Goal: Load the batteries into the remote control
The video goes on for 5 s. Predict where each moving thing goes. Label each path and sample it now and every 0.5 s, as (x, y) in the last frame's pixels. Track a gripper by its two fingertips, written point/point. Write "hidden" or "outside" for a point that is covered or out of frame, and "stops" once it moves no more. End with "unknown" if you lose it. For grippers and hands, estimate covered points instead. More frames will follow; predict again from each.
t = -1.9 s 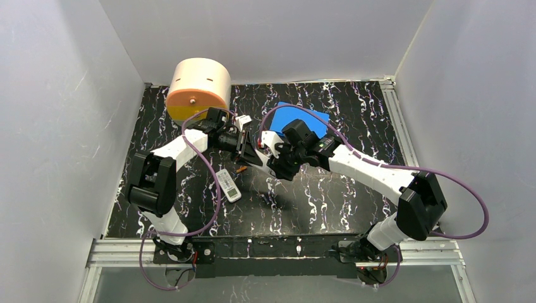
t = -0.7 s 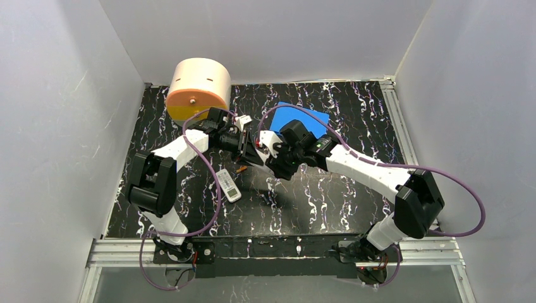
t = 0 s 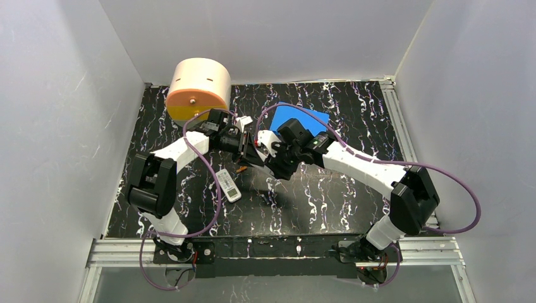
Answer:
white remote control: (262, 164) (262, 162) (262, 159) (263, 152) (265, 148) (266, 144) (268, 137) (267, 121) (267, 113) (268, 109) (270, 106)
robot's left gripper: (263, 166)/(265, 165) (265, 164)/(266, 163) (265, 165)/(267, 164) (266, 157)/(267, 156) (267, 156)/(268, 154) (264, 153)/(264, 151) (264, 140)/(265, 138) (265, 124)/(265, 122) (265, 115)/(265, 113) (269, 112)/(269, 110) (271, 112)/(271, 110)
robot's right gripper: (275, 177)/(279, 166) (276, 176)/(281, 165) (275, 176)/(280, 165) (274, 170)/(281, 157) (267, 170)/(277, 155) (265, 151)/(280, 137) (282, 121)/(294, 124) (279, 120)/(282, 123) (280, 113)/(281, 115) (278, 106)/(279, 108) (277, 98)/(279, 101)

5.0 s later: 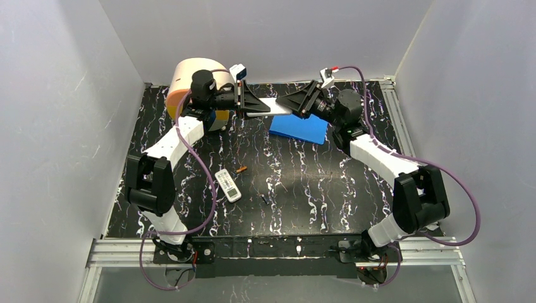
white remote control: (270, 106) (270, 110) (275, 107) (287, 112) (279, 116) (272, 117) (272, 117) (274, 118) (273, 118) (273, 118) (271, 123)
robot's left gripper: (271, 112)/(271, 110) (270, 115)/(270, 114) (266, 122)/(269, 110) (254, 131)/(263, 120) (268, 131)/(273, 123) (272, 117)/(272, 115) stops
robot's right gripper: (276, 99)/(278, 103) (279, 111)/(280, 113) (283, 109)/(284, 110) (299, 114)/(301, 115) (285, 116)/(285, 117) (281, 119)/(281, 120) (278, 118)/(279, 119) (273, 113)/(275, 118) (286, 114)/(287, 116) (285, 114)/(285, 116) (281, 117)/(282, 119)

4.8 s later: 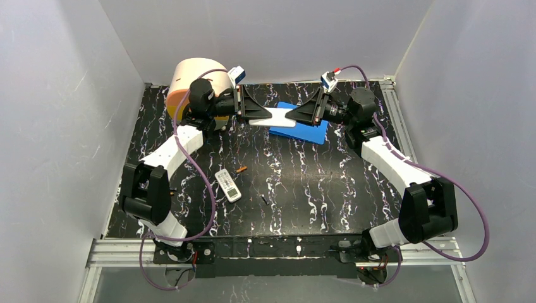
white remote control: (272, 117) (270, 129) (267, 138) (265, 141) (288, 138) (327, 147) (348, 158) stops
robot's left gripper: (273, 117)/(273, 115) (272, 124)/(272, 123) (267, 137)/(267, 136) (266, 139)/(265, 139) (251, 133)/(262, 131) (228, 143)/(245, 136) (224, 150)/(243, 143) (218, 152)/(238, 145) (211, 151)/(232, 143) (210, 188)/(231, 176) (217, 191)/(237, 180)
robot's right gripper: (285, 115)/(285, 116) (283, 120)/(286, 120) (281, 140)/(282, 135) (274, 142)/(274, 142) (286, 141)/(288, 140) (349, 152)/(352, 151) (355, 160)/(357, 159) (344, 168)/(350, 166) (311, 162)/(329, 158) (272, 167)/(287, 163) (280, 174)/(295, 172)

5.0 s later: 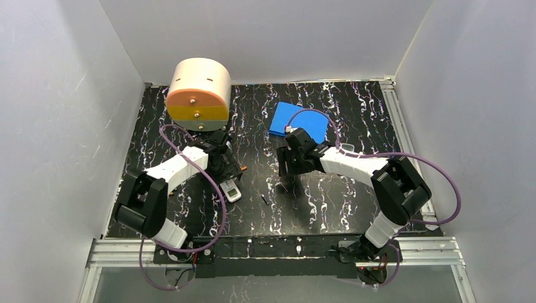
white remote control: (228, 185) (229, 184) (232, 179) (248, 161) (264, 142) (272, 133) (272, 131) (273, 130) (273, 136) (273, 144) (272, 153)
white battery cover: hidden hidden hidden hidden hidden hidden hidden (276, 127) (278, 134) (279, 143) (280, 152)
robot's left gripper: (217, 192)/(237, 180) (222, 191)/(234, 185) (227, 181)/(238, 178) (267, 149)/(272, 149) (273, 138)/(275, 138) (273, 138)/(275, 138) (273, 135)/(276, 133) (259, 137)/(274, 139) (265, 134)/(270, 135) (268, 141)/(271, 141) (269, 148)/(272, 147)
robot's right gripper: (280, 174)/(295, 172) (280, 173)/(294, 172) (274, 153)/(288, 154) (267, 125)/(273, 131) (291, 100)/(293, 109) (272, 108)/(273, 114) (267, 109)/(267, 113) (278, 115)/(279, 128) (281, 124)/(282, 138) (281, 131)/(282, 145) (291, 138)/(304, 150)

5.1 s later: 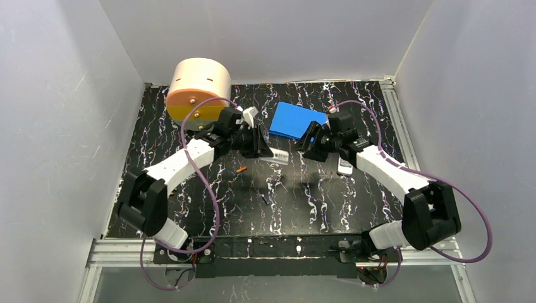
white remote control: (272, 155) (273, 174) (273, 180) (272, 182) (271, 180) (269, 178) (269, 177) (269, 177) (268, 176) (267, 170) (278, 161)
white battery cover: (280, 155) (280, 175) (279, 180) (279, 181) (277, 179) (276, 176) (276, 175) (277, 173) (286, 170) (289, 161) hidden
robot's left gripper: (270, 156)/(273, 155) (270, 173)/(273, 171) (269, 177)/(272, 175) (269, 179)/(272, 177) (267, 177)/(270, 176) (265, 176)/(268, 174) (265, 175)/(268, 174) (264, 174)/(268, 173) (264, 174)/(268, 173) (264, 167)/(268, 167) (272, 158)/(273, 160)
robot's right gripper: (292, 148)/(303, 155) (283, 165)/(291, 169) (278, 174)/(287, 178) (278, 175)/(287, 181) (276, 173)/(284, 180) (275, 170)/(281, 177) (276, 169)/(281, 176) (280, 165)/(284, 173) (290, 160)/(297, 167) (294, 157)/(304, 159) (288, 157)/(293, 146)

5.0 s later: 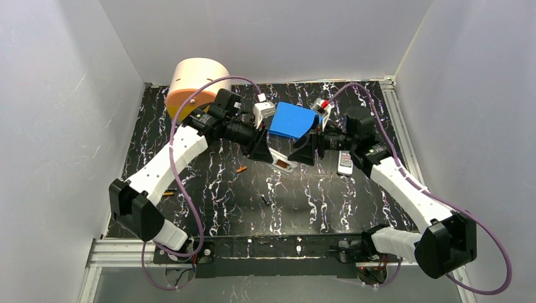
white remote control: (279, 160) (278, 153) (276, 145) (276, 114) (277, 109) (254, 121) (229, 133) (213, 141) (212, 141) (213, 142) (225, 142)
robot's left gripper: (272, 158)/(273, 160) (274, 154)/(275, 157) (272, 123)/(279, 130) (278, 92)/(281, 95) (279, 90)/(279, 90) (259, 98)/(261, 98) (224, 122)/(228, 122) (208, 125)/(212, 125) (207, 126)/(211, 125) (208, 127)/(212, 126) (223, 128)/(227, 128)
robot's right gripper: (287, 157)/(292, 146) (282, 165)/(282, 160) (278, 149)/(278, 146) (275, 116)/(275, 114) (275, 115)/(274, 112) (294, 100)/(299, 99) (268, 168)/(281, 164) (261, 193)/(271, 185) (262, 199)/(267, 195) (270, 192)/(270, 192) (275, 169)/(275, 169)

